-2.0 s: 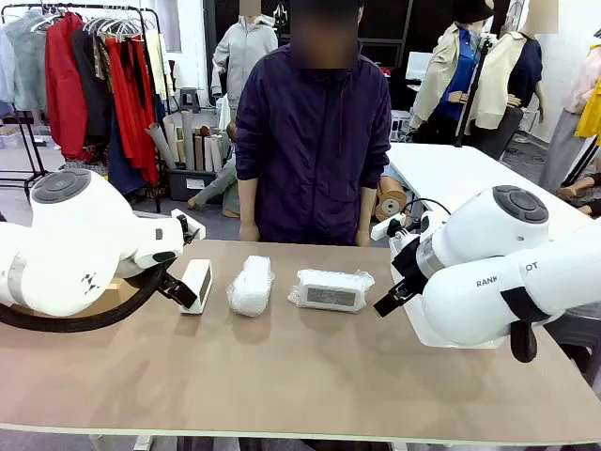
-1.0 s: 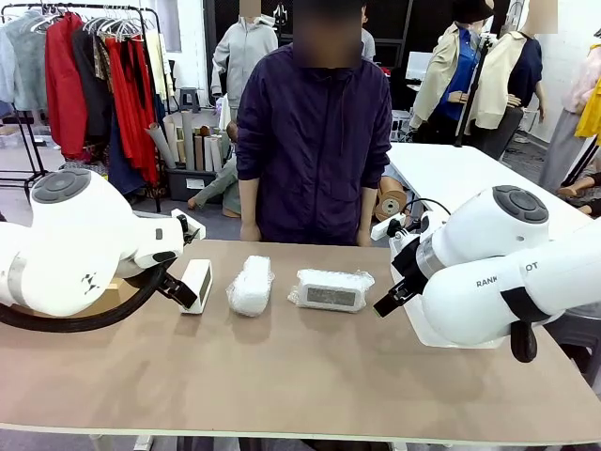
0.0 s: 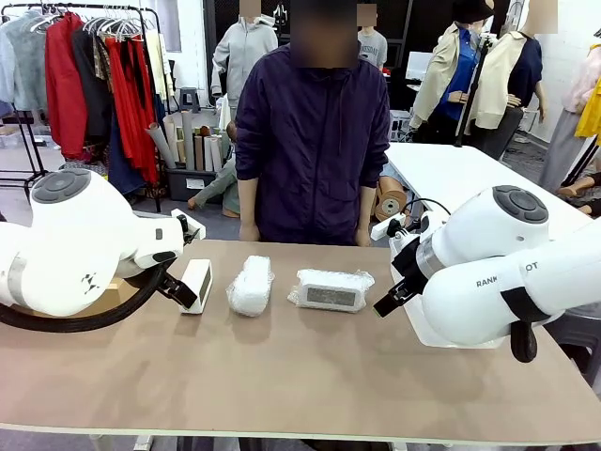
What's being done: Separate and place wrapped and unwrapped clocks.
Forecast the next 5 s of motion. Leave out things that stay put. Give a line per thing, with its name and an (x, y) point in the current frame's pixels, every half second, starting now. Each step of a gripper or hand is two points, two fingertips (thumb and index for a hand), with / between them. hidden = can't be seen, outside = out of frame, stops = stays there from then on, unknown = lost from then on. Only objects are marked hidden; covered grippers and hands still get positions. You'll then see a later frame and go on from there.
hand on the left: (257, 244)/(252, 254) (258, 244)/(253, 254) (259, 244)/(254, 254) (259, 244)/(254, 254) (260, 244)/(253, 254) (256, 244)/(250, 254) (250, 244)/(244, 254) (246, 243)/(240, 253) stops
hand on the right: (356, 248)/(361, 256) (356, 248)/(361, 256) (357, 248)/(362, 256) (358, 248)/(363, 256) (358, 248)/(363, 256) (354, 247)/(359, 256) (349, 246)/(354, 256) stops
robot's left gripper: (190, 306)/(160, 286) (192, 310)/(162, 289) (199, 298)/(177, 276) (184, 276)/(174, 252) (178, 267)/(170, 244) (177, 268)/(170, 245) (153, 248)/(162, 228) (142, 226)/(160, 204) (137, 213)/(153, 192) (137, 207)/(150, 187) (139, 208)/(152, 188)
robot's right gripper: (406, 292)/(377, 312) (397, 296)/(369, 318) (389, 275)/(367, 295) (391, 252)/(377, 270) (392, 239)/(381, 256) (392, 242)/(381, 260) (401, 219)/(405, 241) (411, 200)/(415, 222) (415, 199)/(423, 218) (421, 198)/(429, 216) (420, 198)/(428, 217)

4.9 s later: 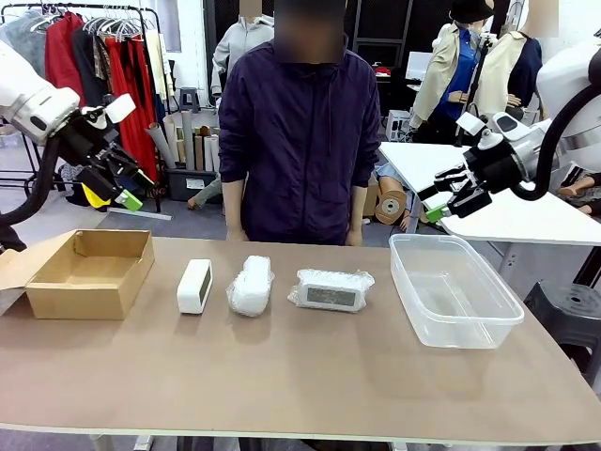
hand on the left: (246, 243)/(239, 254) (235, 234)/(225, 246) (225, 225)/(210, 238) (221, 219)/(205, 234) (224, 217)/(207, 233) (229, 215)/(211, 231) (232, 213)/(214, 229) stops
robot's right gripper: (420, 198)/(429, 217) (420, 198)/(429, 217) (420, 198)/(429, 217) (420, 198)/(429, 217) (420, 198)/(429, 217) (420, 198)/(429, 217) (420, 198)/(429, 217) (420, 198)/(429, 217) (419, 198)/(427, 217) (357, 190)/(355, 201) (322, 193)/(304, 199)

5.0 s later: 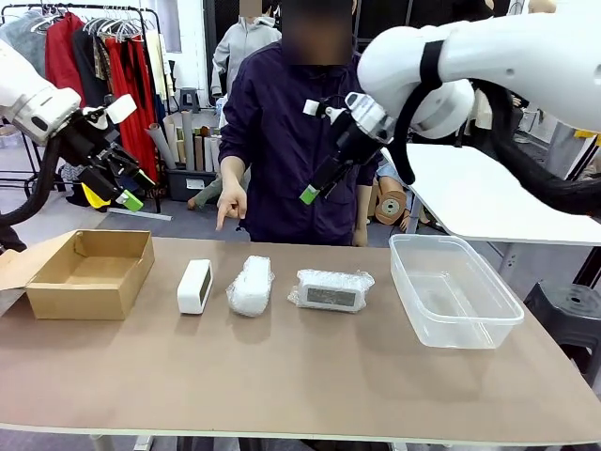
robot's right gripper: (322, 193)/(304, 199) (310, 192)/(290, 196) (313, 191)/(293, 195) (272, 200)/(245, 202) (241, 219)/(202, 223) (222, 238)/(183, 244) (214, 243)/(175, 245) (214, 244)/(175, 246) (212, 258)/(173, 252) (212, 277)/(174, 268) (216, 289)/(179, 280)

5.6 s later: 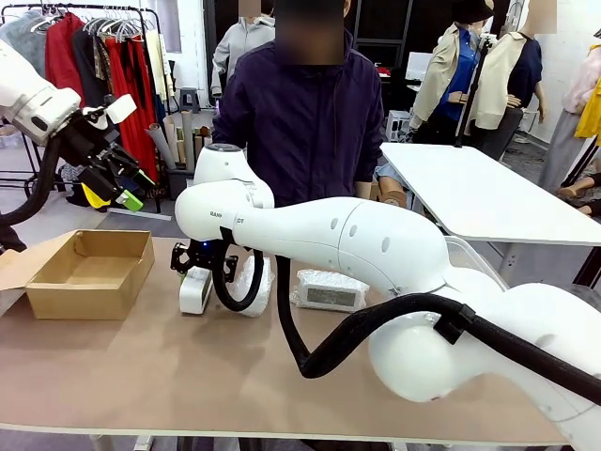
unwrapped white digital clock: (196, 287) (203, 258) (210, 230) (218, 202) (226, 173) (246, 148) (261, 145) (266, 144) (266, 146) (301, 147) (358, 147)
hand on the left: outside outside outside outside (243, 237)/(239, 246) (248, 236)/(244, 245) (241, 237)/(237, 246) (234, 237)/(231, 246) (230, 237)/(228, 246) stops
hand on the right: outside outside outside (349, 239)/(352, 246) (352, 231)/(351, 238) (356, 237)/(356, 246) (349, 240)/(350, 248) (341, 241)/(343, 249) stops
robot's right gripper: (216, 291)/(182, 283) (209, 289)/(189, 284) (216, 251)/(195, 247) (228, 204)/(204, 202) (238, 173)/(214, 170) (259, 146)/(235, 141) (278, 145)/(253, 141) (275, 147)/(251, 143) (275, 147)/(251, 143) (295, 150)/(268, 149) (368, 132)/(341, 134)

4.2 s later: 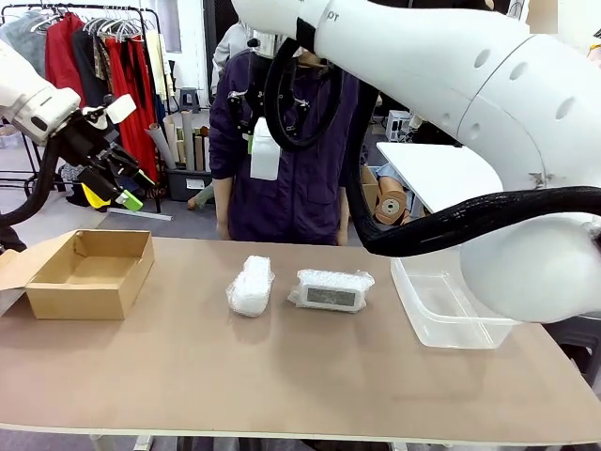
unwrapped white digital clock: (267, 148) (324, 147) (381, 147) (438, 147) (452, 199) (447, 200) (446, 202) (454, 209) (462, 229) (450, 242) (447, 251)
robot's right gripper: (277, 152)/(252, 148) (321, 143)/(294, 143) (404, 130)/(377, 132) (451, 150)/(424, 153) (463, 201)/(439, 202) (457, 201)/(434, 198) (456, 203)/(433, 200) (465, 210)/(441, 208) (472, 232)/(450, 231) (458, 244)/(439, 243) (456, 252)/(437, 252)

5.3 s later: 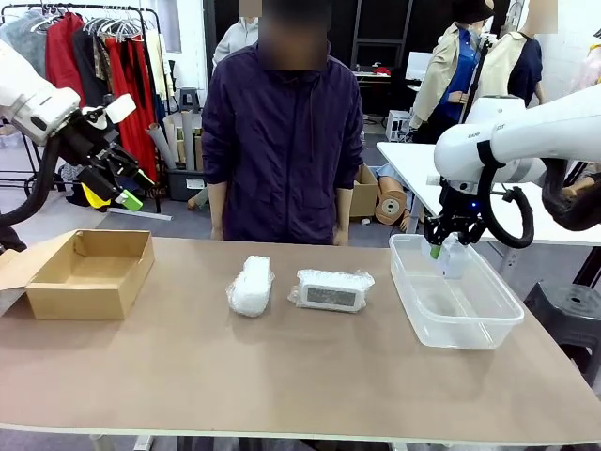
unwrapped white digital clock: (446, 255) (446, 258) (445, 269) (442, 280) (442, 285) stops
robot's right gripper: (456, 256)/(436, 256) (455, 258)/(436, 257) (452, 272)/(433, 271) (449, 281)/(431, 280) (452, 291)/(433, 290) (453, 291)/(432, 290) (463, 282)/(427, 282) (467, 276)/(431, 276) (466, 279)/(430, 278) (466, 278)/(431, 279) (463, 252)/(438, 269)

